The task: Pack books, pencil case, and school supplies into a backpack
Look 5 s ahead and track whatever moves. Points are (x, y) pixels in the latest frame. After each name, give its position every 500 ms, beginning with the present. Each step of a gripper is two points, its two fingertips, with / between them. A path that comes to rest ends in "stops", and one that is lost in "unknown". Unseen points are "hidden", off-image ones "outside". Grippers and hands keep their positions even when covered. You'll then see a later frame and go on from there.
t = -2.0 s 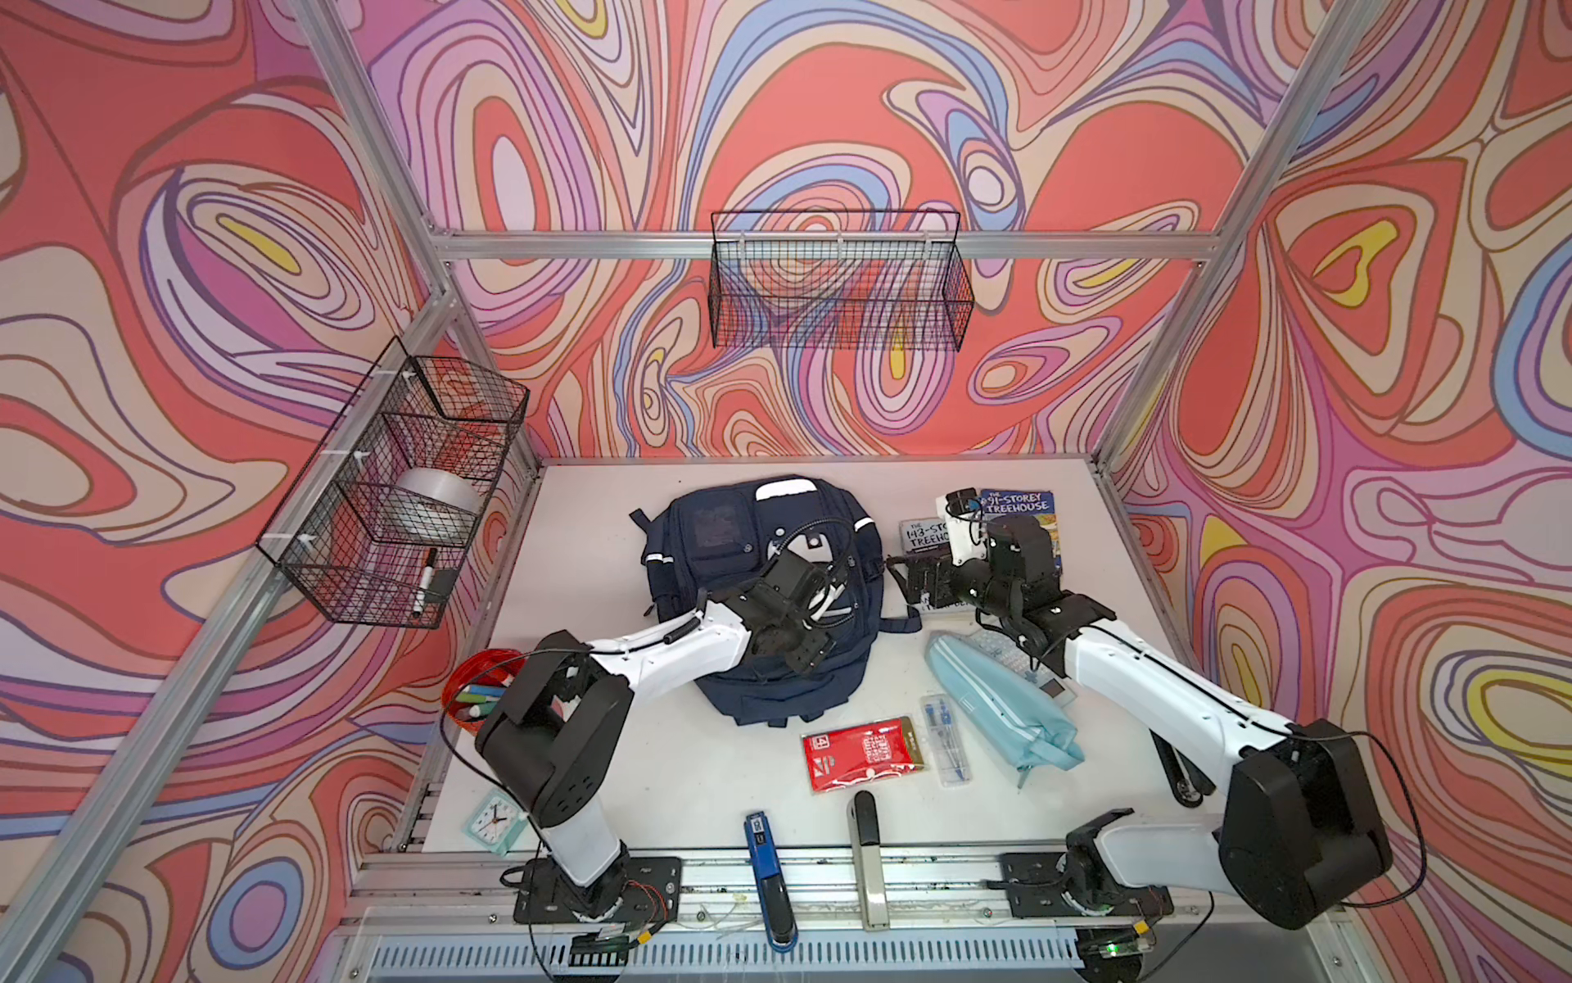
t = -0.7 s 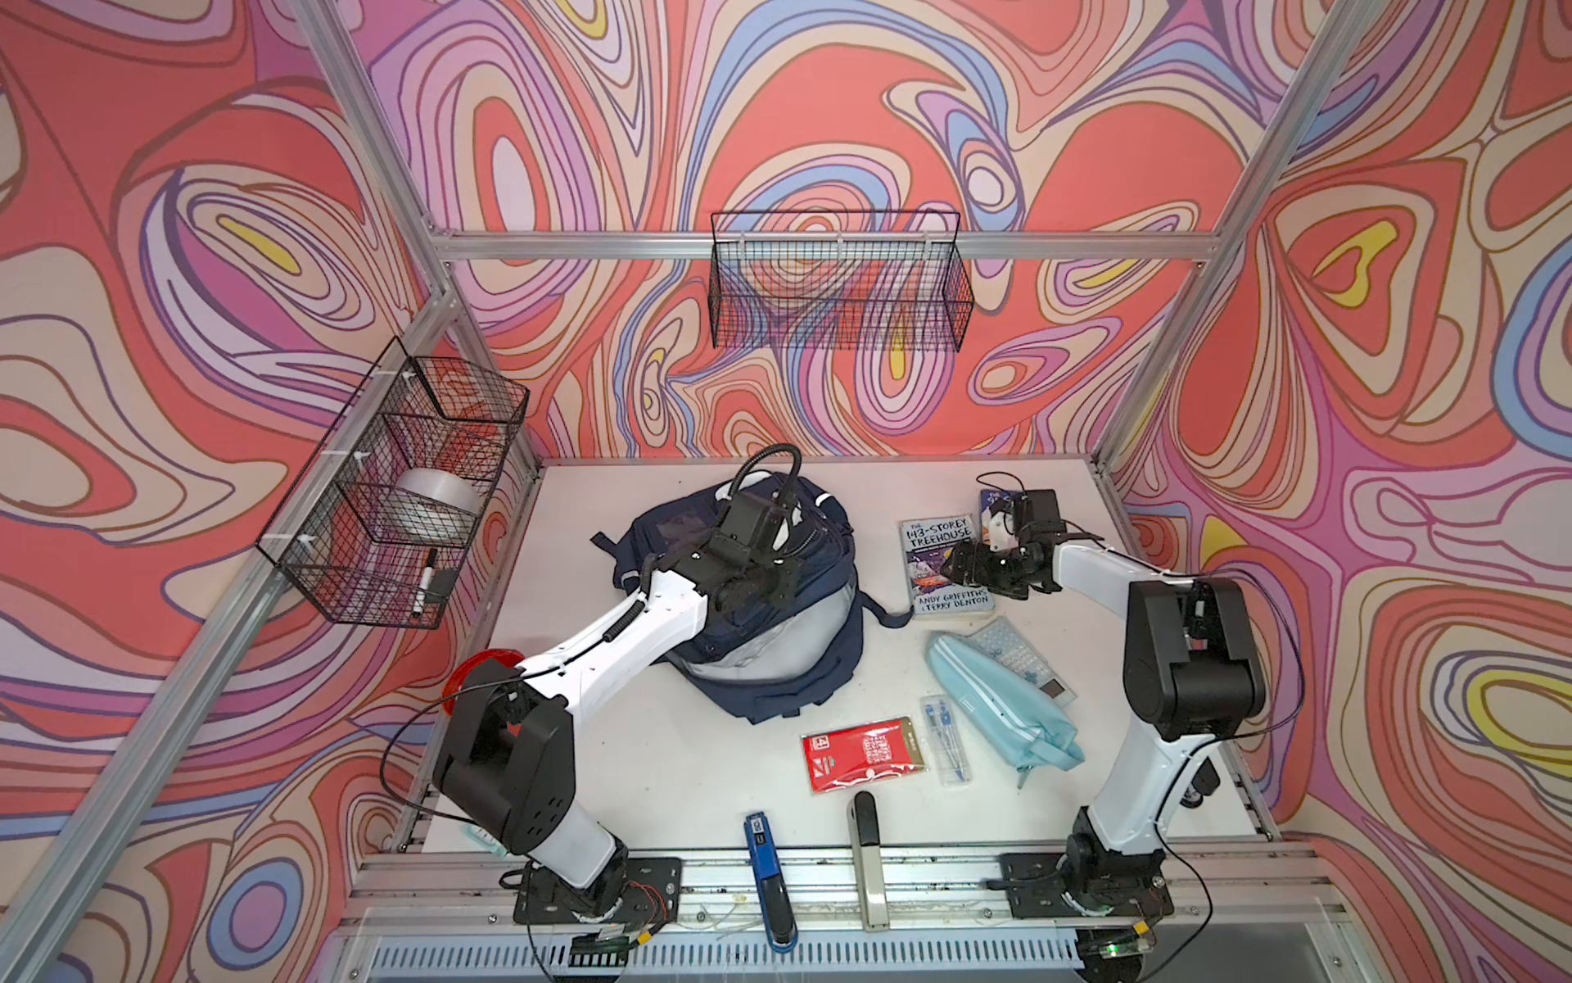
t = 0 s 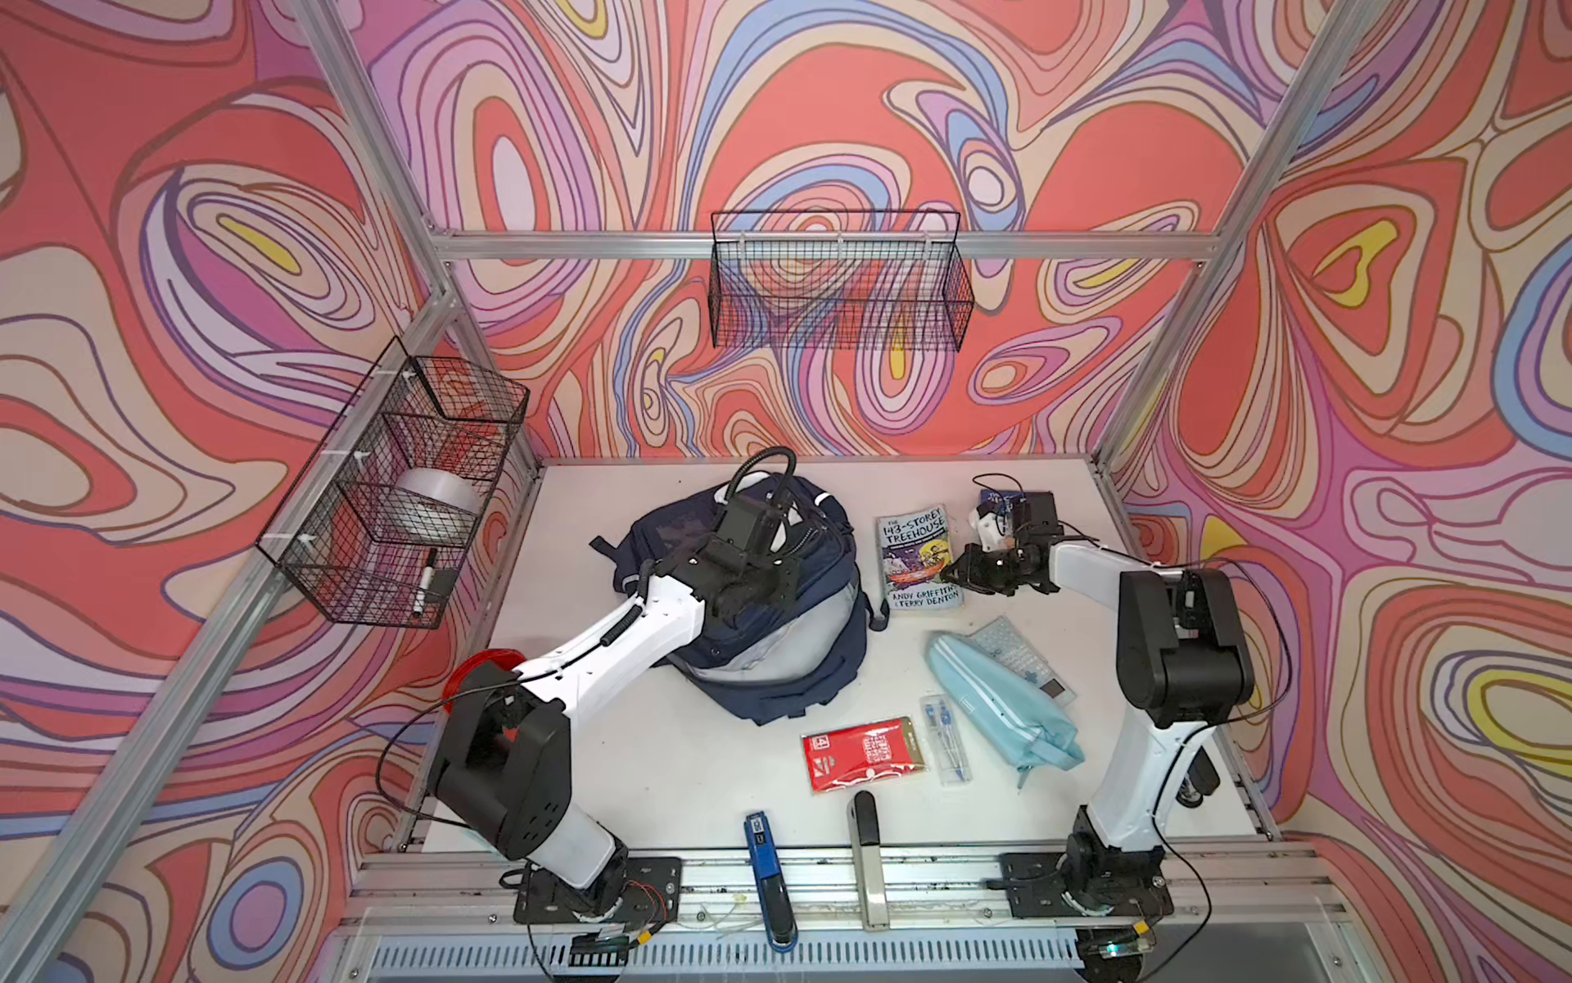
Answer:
light-blue and purple Treehouse book: (919, 560) (924, 529) (897, 573) (837, 611) (806, 592) hidden hidden hidden hidden hidden hidden
left gripper: (793, 580)/(786, 590) (792, 566)/(784, 576) (796, 548)/(789, 558) (797, 537)/(789, 547) (790, 530)/(783, 540) stops
right gripper: (943, 568)/(946, 578) (948, 536)/(951, 546) (923, 577)/(925, 587) (861, 607)/(863, 617) (816, 588)/(819, 598) (811, 581)/(814, 597) (898, 537)/(897, 561) (1017, 509)/(1010, 531) (1029, 516)/(1022, 537) (1041, 523)/(1034, 543) (1039, 523)/(1034, 541)

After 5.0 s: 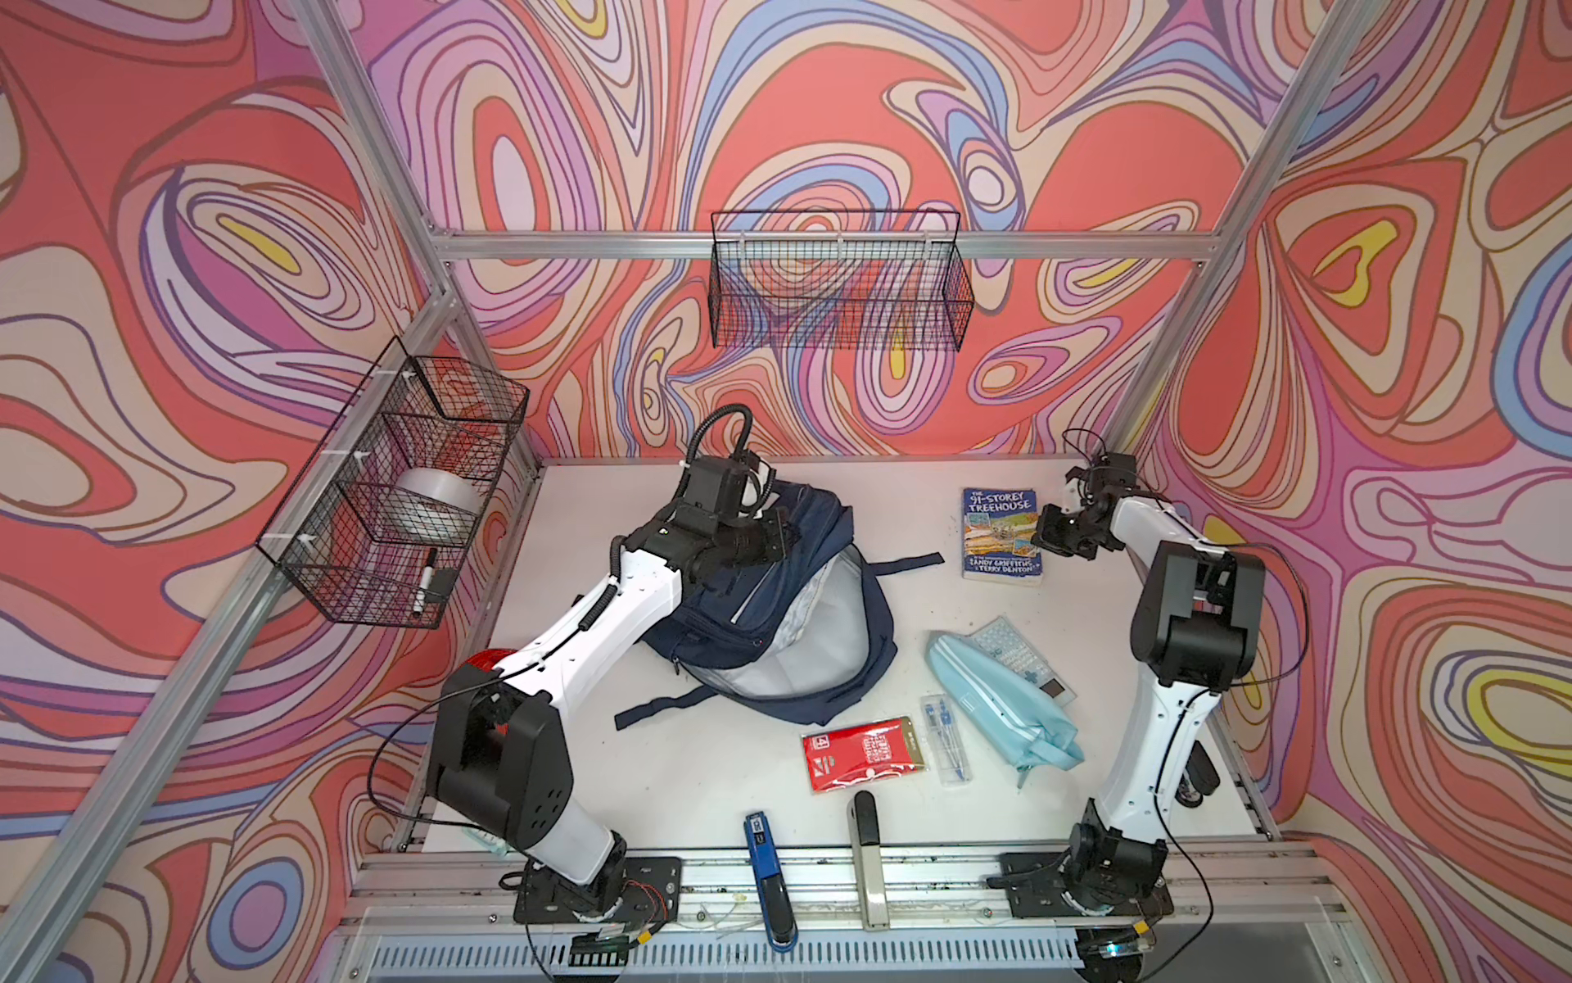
dark blue Treehouse book: (1000, 533) (988, 540) (986, 532) (964, 537) (916, 565) hidden hidden hidden hidden hidden hidden
left gripper: (783, 536)/(779, 546) (783, 536)/(779, 546) (781, 529)/(776, 539) (778, 514)/(773, 523) (782, 503)/(777, 513) (785, 500)/(780, 510) (789, 496)/(783, 506) (787, 496)/(782, 506) (789, 501)/(783, 511) (754, 528)/(748, 550) (711, 606)/(701, 628)
right gripper: (1039, 523)/(1034, 541) (1015, 540)/(1011, 552) (1014, 529)/(1012, 539) (995, 528)/(995, 538) (938, 554)/(938, 563) (876, 557)/(877, 567) (813, 560)/(816, 570) (806, 564)/(806, 579) (830, 536)/(825, 565) (853, 620)/(846, 644) (806, 661)/(805, 682)

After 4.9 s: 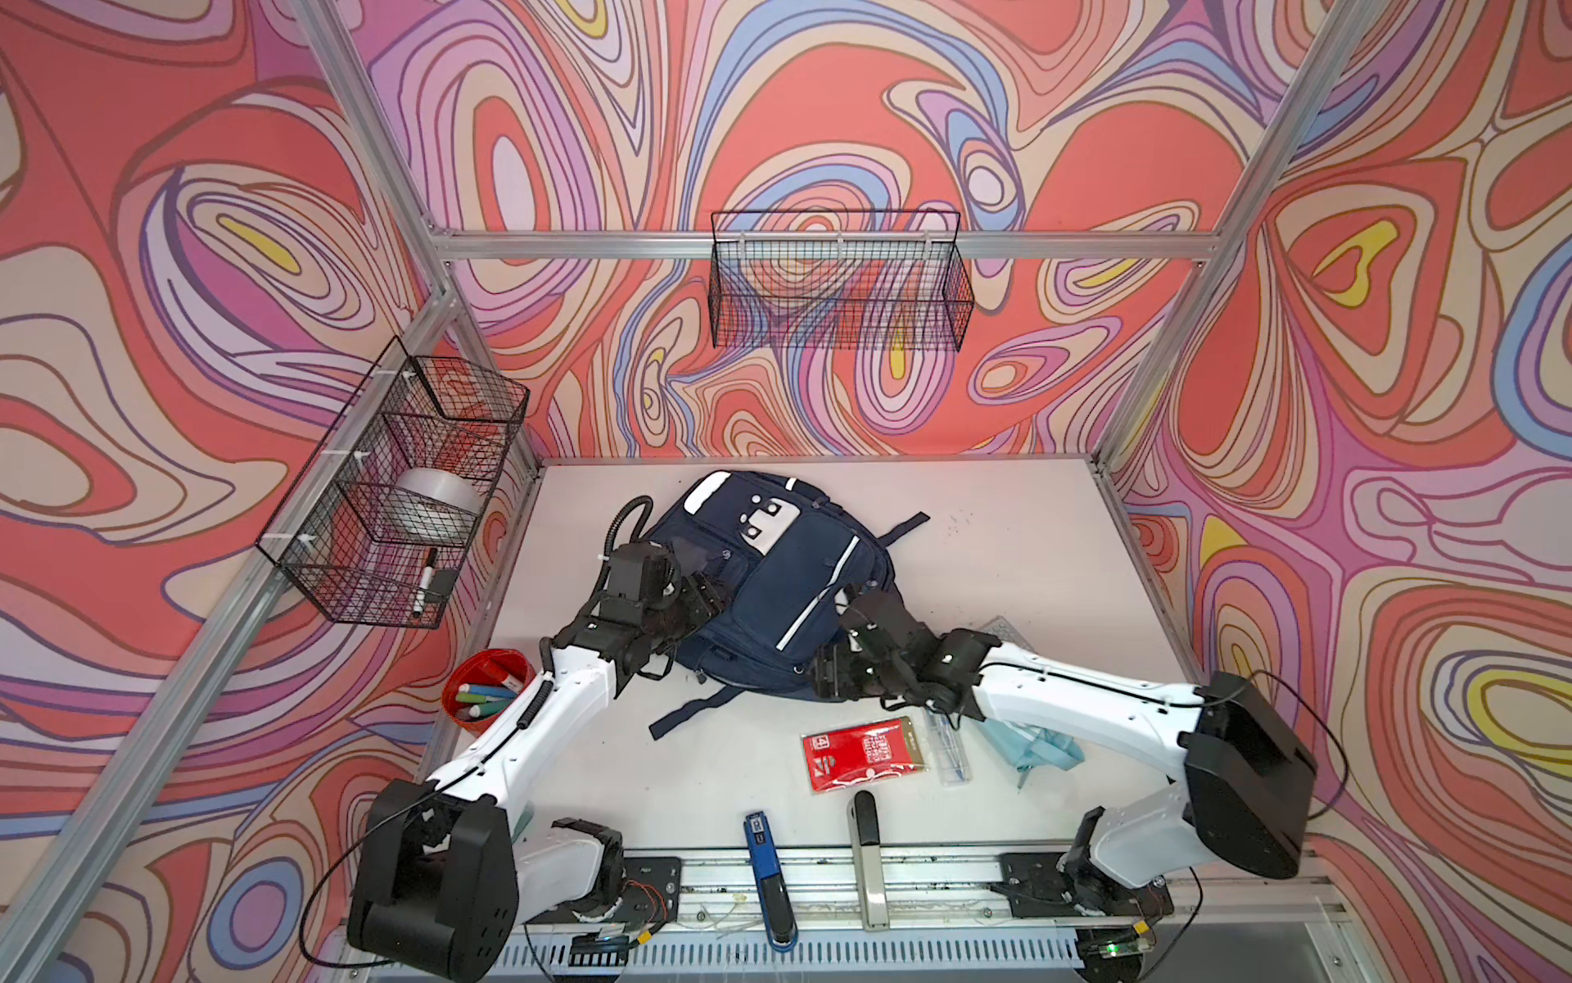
navy blue backpack: (764, 582) (759, 582) (761, 582) (771, 573) (773, 575) (775, 578) (774, 580) (764, 580) (749, 574) (735, 571) (722, 568)
left gripper: (715, 595)/(705, 619) (695, 649)/(688, 664) (697, 651)/(690, 661) (705, 634)/(697, 644) (707, 635)/(699, 645) (708, 636)/(701, 646) (707, 636)/(700, 646) (695, 632)/(688, 641) (686, 626)/(679, 636) (679, 626)/(674, 640) (693, 645)/(686, 660)
right gripper: (816, 661)/(813, 683) (769, 661)/(771, 678) (781, 661)/(783, 676) (739, 700)/(754, 720) (744, 693)/(755, 710) (748, 686)/(756, 701) (762, 679)/(767, 691) (816, 668)/(820, 678) (833, 661)/(839, 672) (781, 670)/(787, 684) (732, 675)/(737, 688)

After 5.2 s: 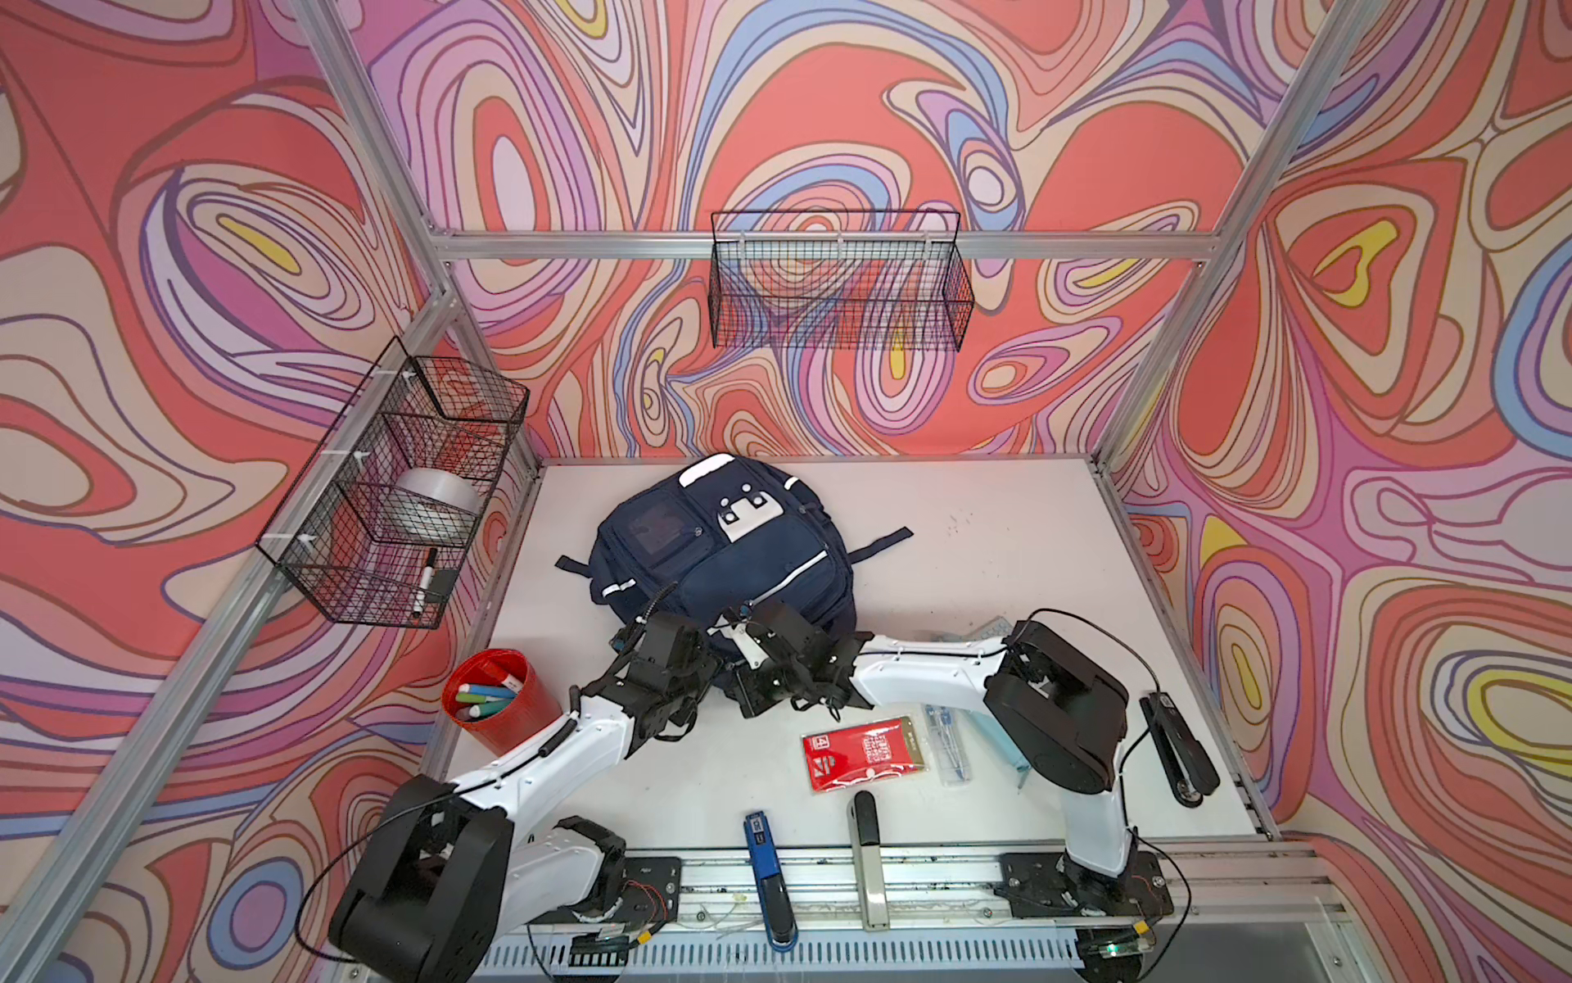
left gripper: (712, 651)/(705, 664) (707, 651)/(700, 662) (696, 650)/(689, 660) (678, 630)/(673, 641) (669, 614)/(663, 634) (690, 631)/(683, 650) (702, 645)/(695, 657) (691, 643)/(684, 653) (685, 641)/(678, 651) (685, 638)/(676, 655) (691, 598)/(680, 625)
right gripper: (727, 676)/(732, 688) (787, 660)/(792, 671) (831, 632)/(836, 641) (808, 648)/(814, 661) (756, 673)/(761, 688) (728, 673)/(734, 686) (737, 674)/(744, 685) (794, 639)/(800, 649) (845, 595)/(847, 605) (850, 595)/(856, 610) (854, 576)/(861, 597)

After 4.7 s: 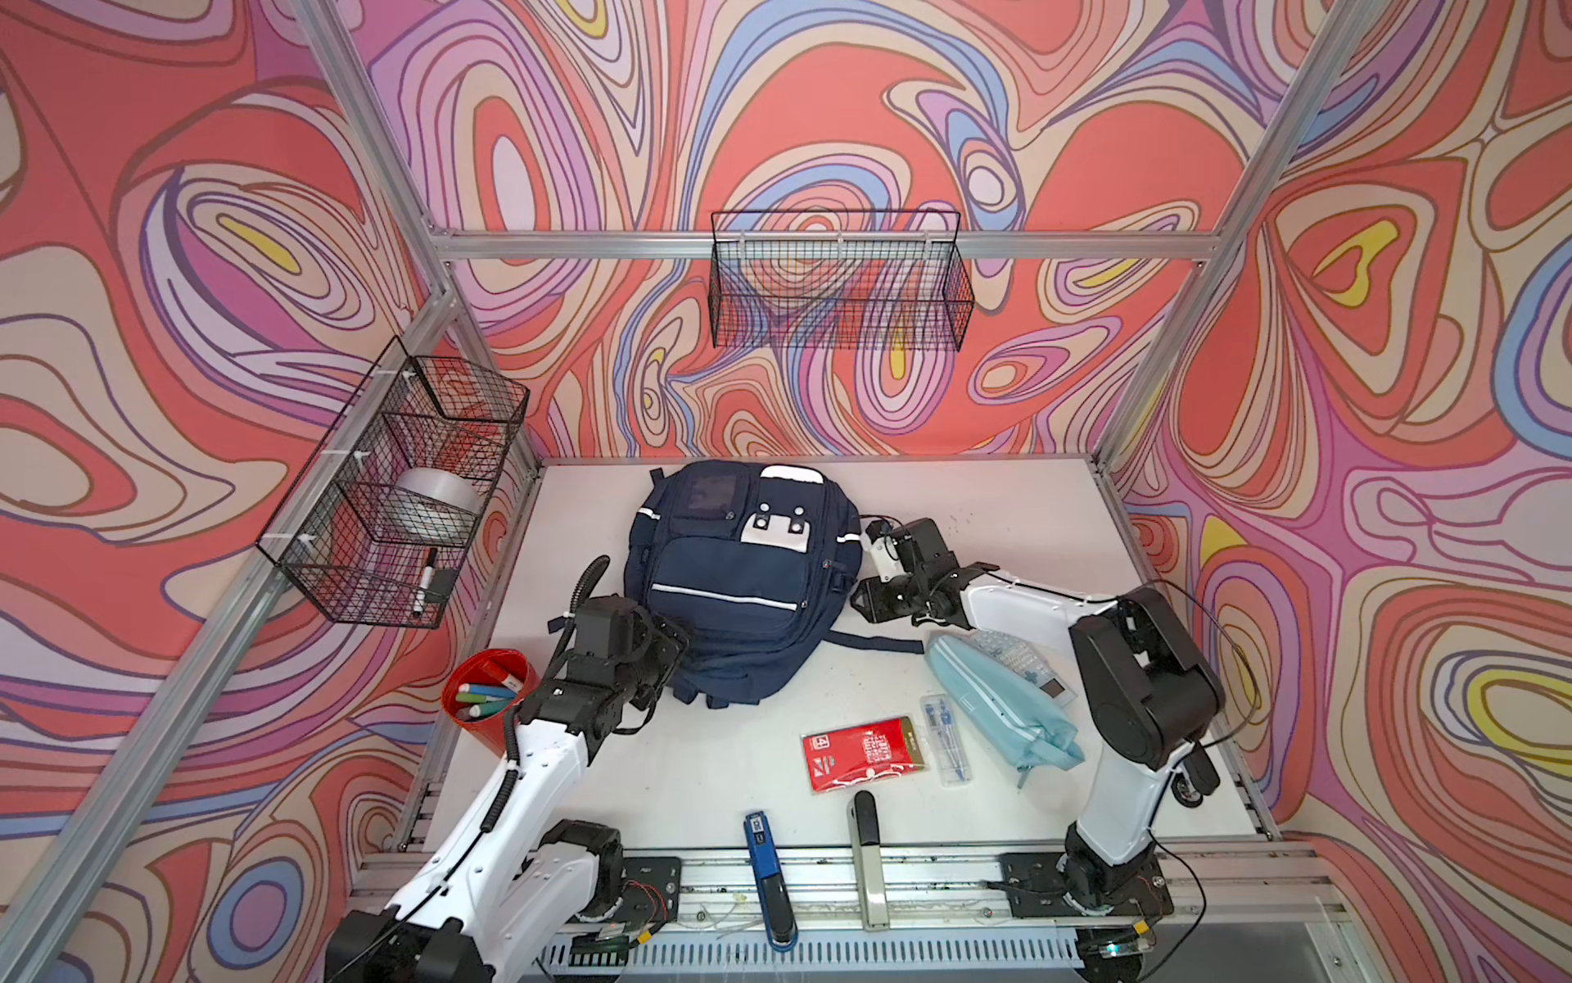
left gripper: (685, 636)/(675, 656) (695, 573)/(683, 605) (808, 575)/(793, 600) (778, 573)/(765, 594) (748, 572)/(737, 589) (733, 578)/(722, 593) (773, 614)/(759, 633) (790, 632)/(777, 649) stops
right gripper: (852, 595)/(860, 612) (855, 563)/(862, 587) (850, 494)/(857, 519) (846, 533)/(854, 554) (843, 571)/(850, 589) (841, 594)/(849, 611) (844, 556)/(855, 580) (842, 570)/(856, 594) (830, 603)/(841, 621) stops

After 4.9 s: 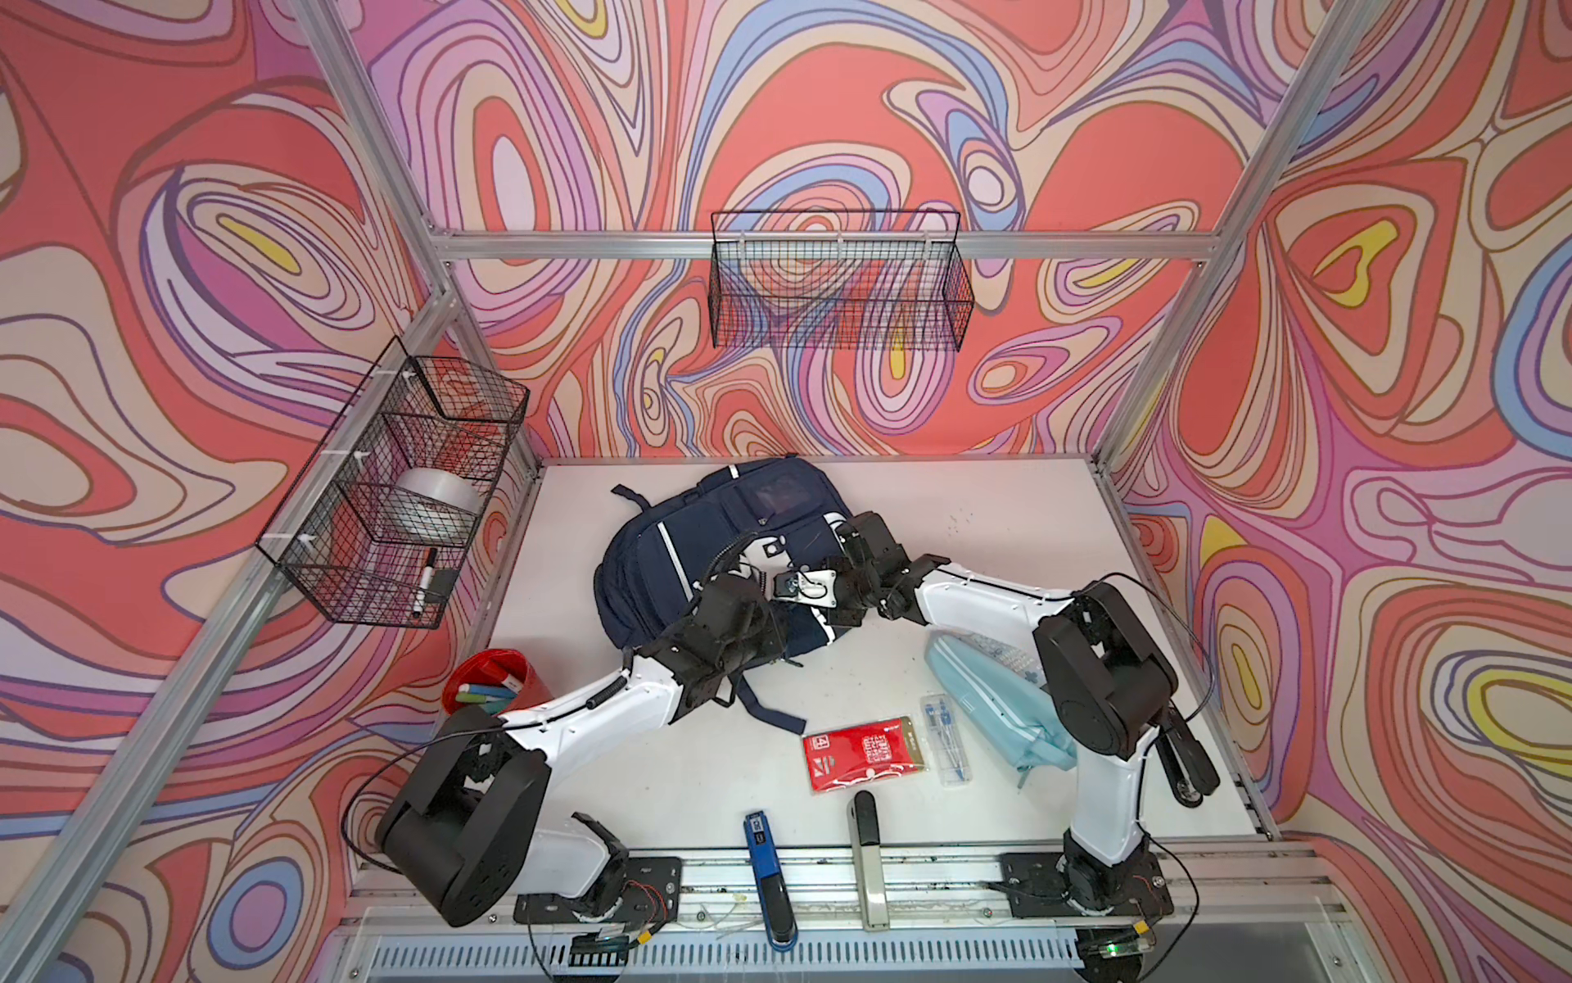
navy blue backpack: (730, 563) (731, 563) (734, 563) (733, 564) (732, 565) (736, 567) (745, 568) (756, 569) (771, 570) (776, 565) (749, 558)
left gripper: (779, 629)/(771, 639) (782, 633)/(775, 642) (787, 636)/(780, 646) (774, 636)/(766, 646) (752, 632)/(744, 642) (734, 631)/(727, 640) (731, 631)/(724, 641) (733, 630)/(727, 640) (739, 624)/(734, 634) (742, 629)/(734, 639) (744, 644)/(737, 656)
right gripper: (823, 607)/(830, 617) (825, 607)/(832, 617) (827, 607)/(834, 617) (826, 609)/(833, 618) (825, 611)/(833, 621) (831, 615)/(839, 625) (829, 625)/(836, 635) (819, 640)/(826, 650) (820, 649)/(828, 659) (833, 634)/(840, 644) (842, 617)/(852, 629)

